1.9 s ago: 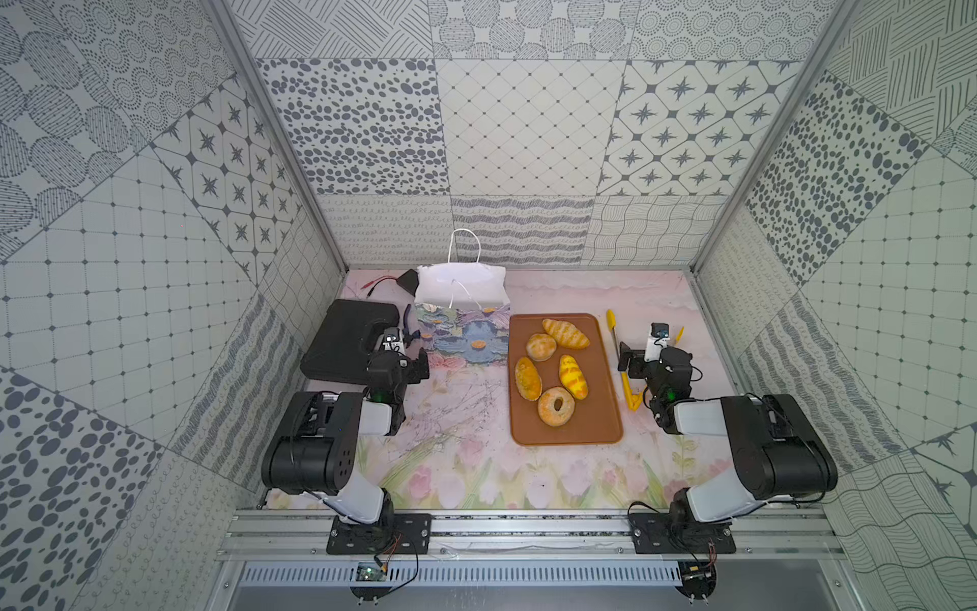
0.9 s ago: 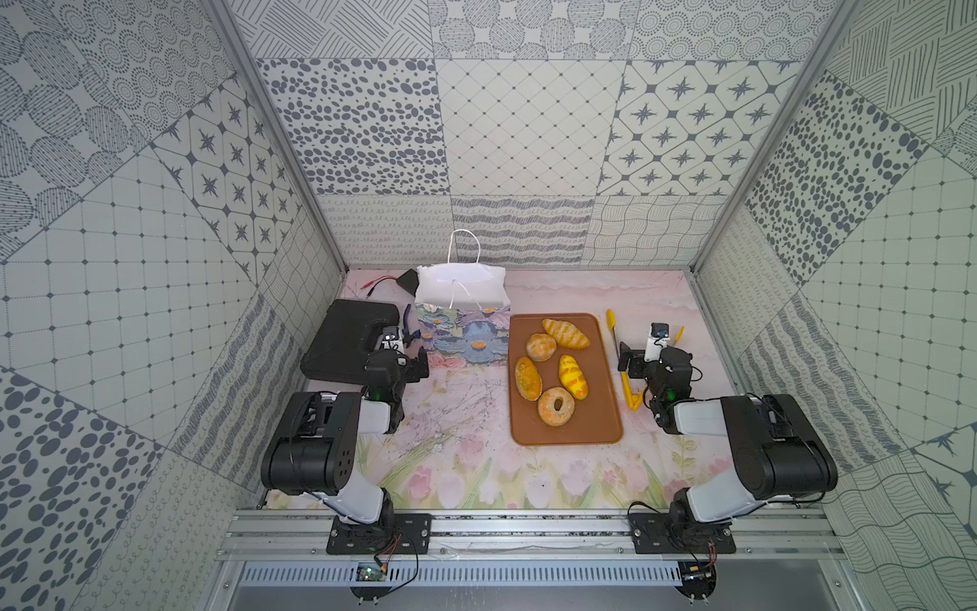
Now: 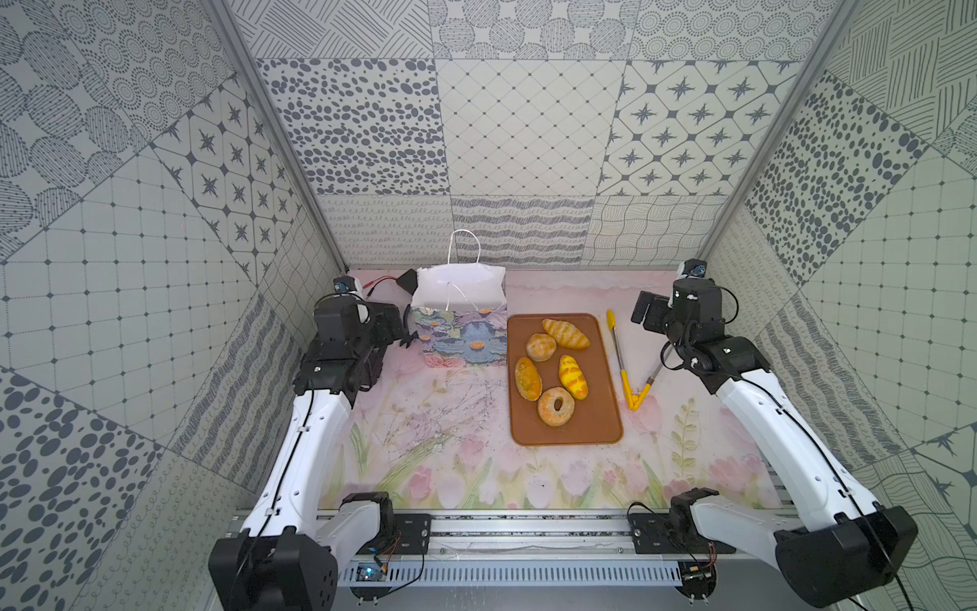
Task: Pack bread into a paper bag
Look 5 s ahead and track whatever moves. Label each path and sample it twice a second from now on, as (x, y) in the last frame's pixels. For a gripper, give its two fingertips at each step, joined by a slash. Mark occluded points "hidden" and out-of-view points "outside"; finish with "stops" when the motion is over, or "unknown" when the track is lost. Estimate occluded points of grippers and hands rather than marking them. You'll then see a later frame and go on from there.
robot's left gripper: (356, 321)/(396, 310) (363, 303)/(400, 285) (369, 314)/(405, 294) (373, 326)/(405, 303) (378, 328)/(409, 304) stops
robot's right gripper: (640, 297)/(683, 308) (629, 343)/(672, 352) (628, 364)/(669, 375) (616, 373)/(656, 382) (618, 376)/(656, 387) (615, 376)/(653, 387) (616, 371)/(653, 383) (620, 374)/(656, 386) (617, 376)/(653, 387) (622, 379)/(646, 387) (625, 380)/(648, 387)

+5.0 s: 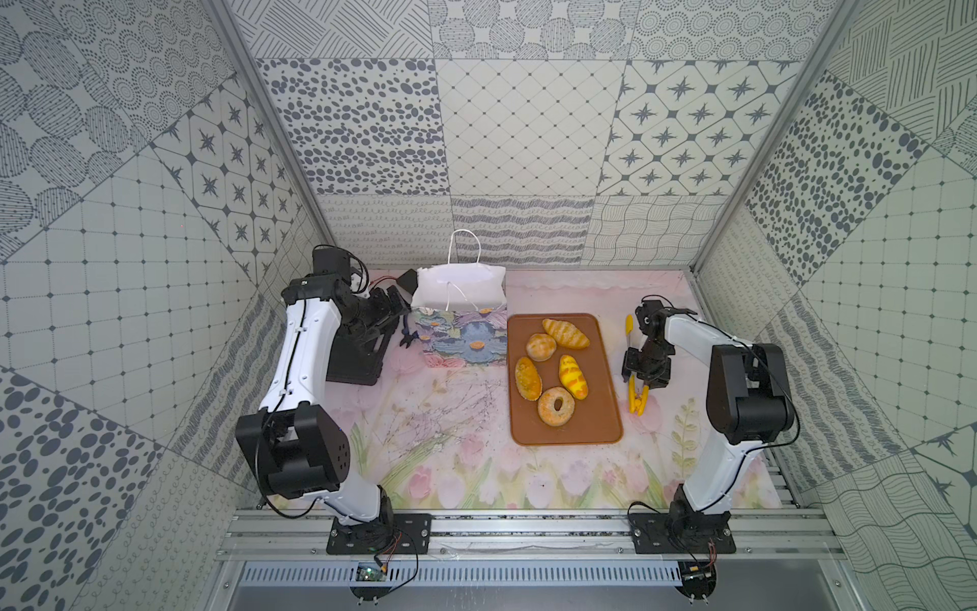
yellow tongs: (638, 365) (639, 363) (640, 361) (641, 359) (643, 349) (639, 342) (617, 350) (612, 372) (606, 375) (601, 378) (598, 381)
robot's left gripper: (380, 332)/(410, 309) (380, 330)/(410, 307) (380, 326)/(410, 304) (381, 331)/(410, 308) (383, 331)/(412, 309) (380, 312)/(408, 289) (370, 318)/(401, 294) (374, 333)/(404, 308) (375, 339)/(405, 313) stops
robot's right gripper: (625, 380)/(648, 387) (626, 374)/(648, 380) (628, 375)/(649, 382) (632, 368)/(653, 374) (635, 352)/(654, 359) (630, 347)/(649, 353) (608, 361)/(627, 365) (606, 386)/(630, 387) (600, 388)/(624, 385) (595, 389)/(619, 384) (591, 397)/(614, 391)

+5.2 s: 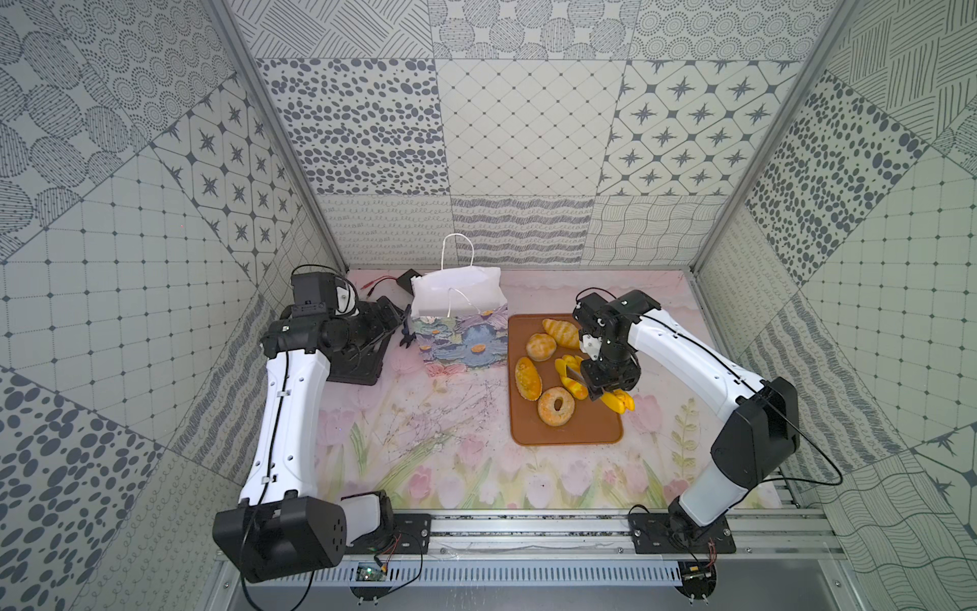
yellow tongs: (597, 382) (602, 384) (606, 360) (598, 323) (556, 280) (533, 294) (513, 303) (505, 310) (517, 314) (541, 312) (565, 310)
ridged yellow bread: (572, 377) (578, 370) (580, 339) (570, 296) (518, 241) (491, 257) (475, 269) (470, 280) hidden hidden hidden
robot's left gripper: (373, 341)/(404, 315) (379, 336)/(407, 311) (392, 311)/(418, 292) (399, 311)/(422, 300) (407, 316)/(418, 312) (414, 315)/(416, 315) (420, 315)/(422, 315) stops
robot's right gripper: (592, 399)/(612, 393) (598, 399)/(612, 395) (597, 377)/(612, 373) (596, 338)/(612, 336) (549, 300)/(564, 297) (528, 315)/(542, 310) (512, 325)/(526, 318) (503, 335)/(516, 327) (504, 332)/(520, 322) (508, 333)/(524, 324) (563, 328)/(580, 320)

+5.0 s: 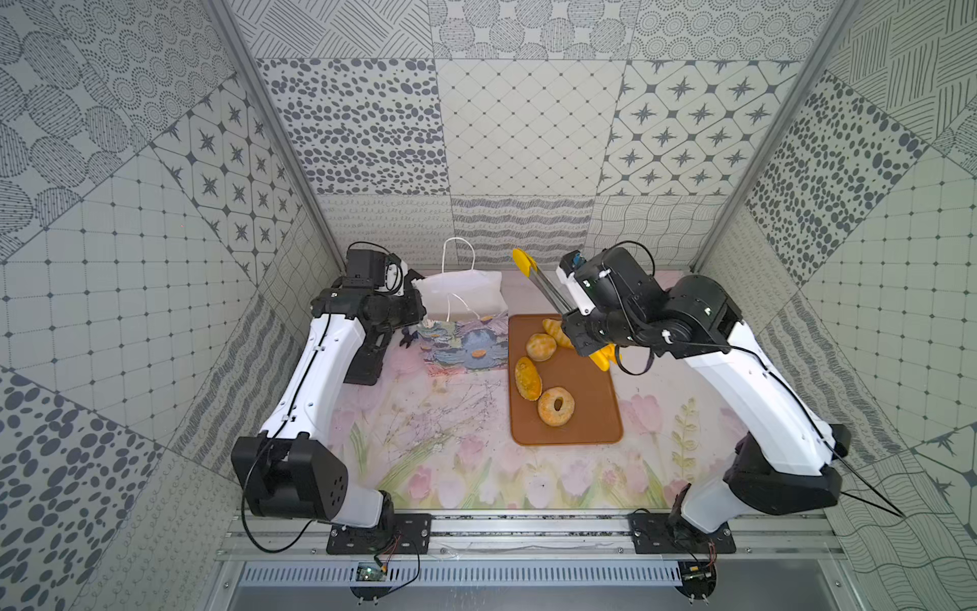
yellow tongs: (565, 310) (590, 380) (581, 398) (568, 401) (559, 403) (577, 393) (562, 318) (522, 317) (508, 321) (508, 324) (552, 343)
oval golden bread: (528, 379) (528, 379) (528, 379) (529, 378) (530, 377) (544, 356) (524, 272) (485, 279) hidden hidden hidden
robot's right gripper: (563, 328)/(580, 320) (593, 403)/(611, 397) (578, 417)/(602, 410) (557, 421)/(580, 414) (551, 420)/(569, 414) (569, 408)/(586, 402) (554, 341)/(572, 336) (518, 340)/(535, 333) (503, 344)/(521, 335) (503, 344)/(524, 333) (557, 355)/(580, 345)

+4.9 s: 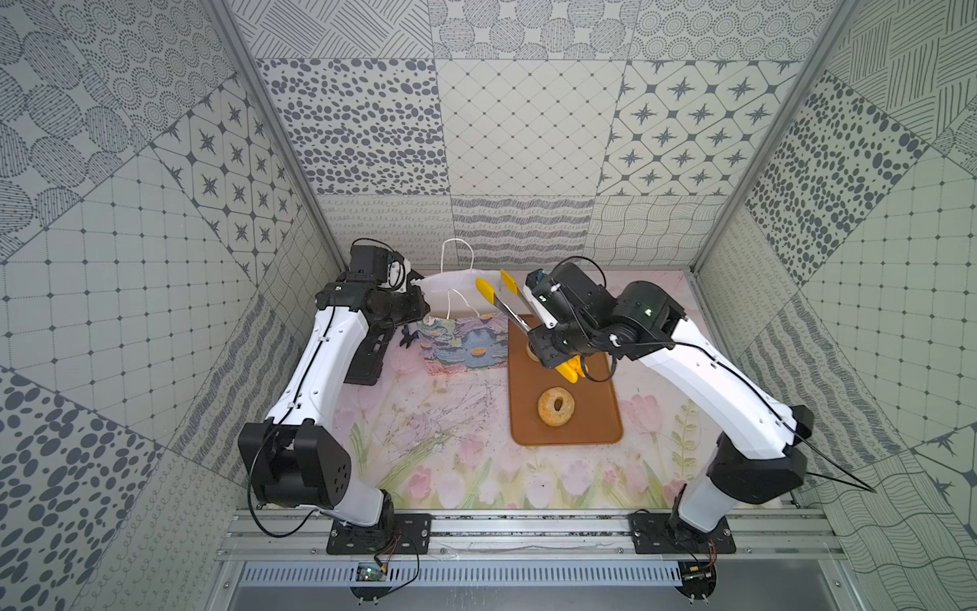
yellow tongs: (533, 327) (604, 387) (607, 410) (593, 424) (584, 432) (587, 437) (584, 443) (584, 442) (585, 426) (577, 392) (557, 357)
bagel: (556, 406) (556, 406) (556, 406) (556, 406) (557, 411) (557, 412) (557, 411) (558, 405) (560, 382) (548, 343) (525, 305)
robot's right gripper: (531, 348)/(553, 336) (603, 405)/(626, 397) (608, 441)/(635, 435) (584, 449)/(610, 443) (574, 453)/(599, 446) (584, 456)/(611, 449) (578, 465)/(606, 455) (580, 462)/(602, 454) (580, 444)/(602, 437) (571, 408)/(595, 400) (551, 376)/(575, 365)

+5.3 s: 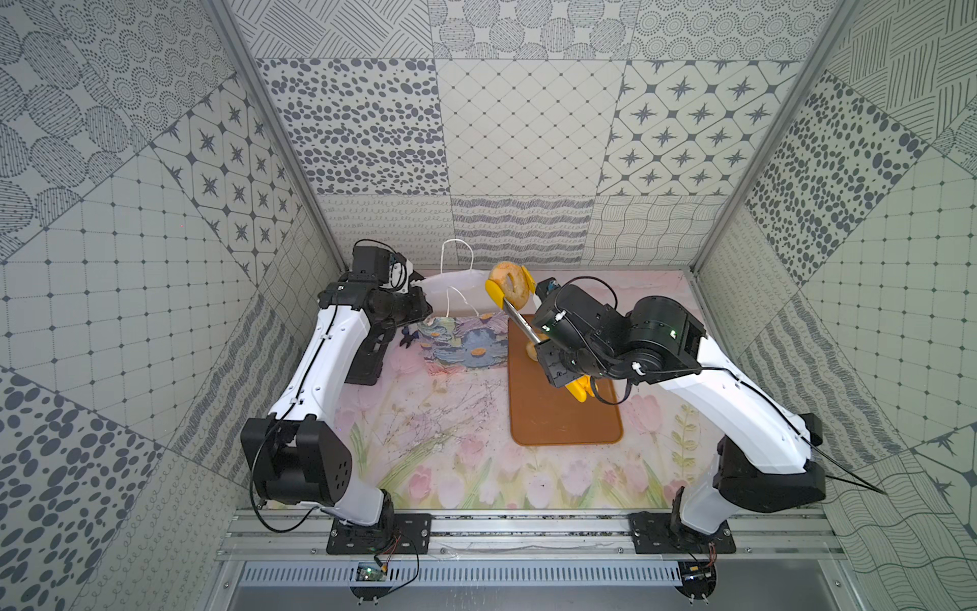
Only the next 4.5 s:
yellow tongs: (544, 336) (518, 324) (508, 320) (505, 318) (509, 315) (564, 330) (577, 362) (565, 370) stops
bagel: (510, 284) (484, 278) (472, 286) (466, 306) hidden hidden hidden hidden hidden hidden
robot's right gripper: (539, 358)/(563, 347) (508, 344)/(532, 332) (503, 344)/(530, 330) (503, 343)/(531, 329) (506, 338)/(534, 324) (560, 351)/(589, 339) (575, 383)/(603, 374) (558, 385)/(583, 379) (554, 385)/(577, 381) (553, 388)/(577, 384)

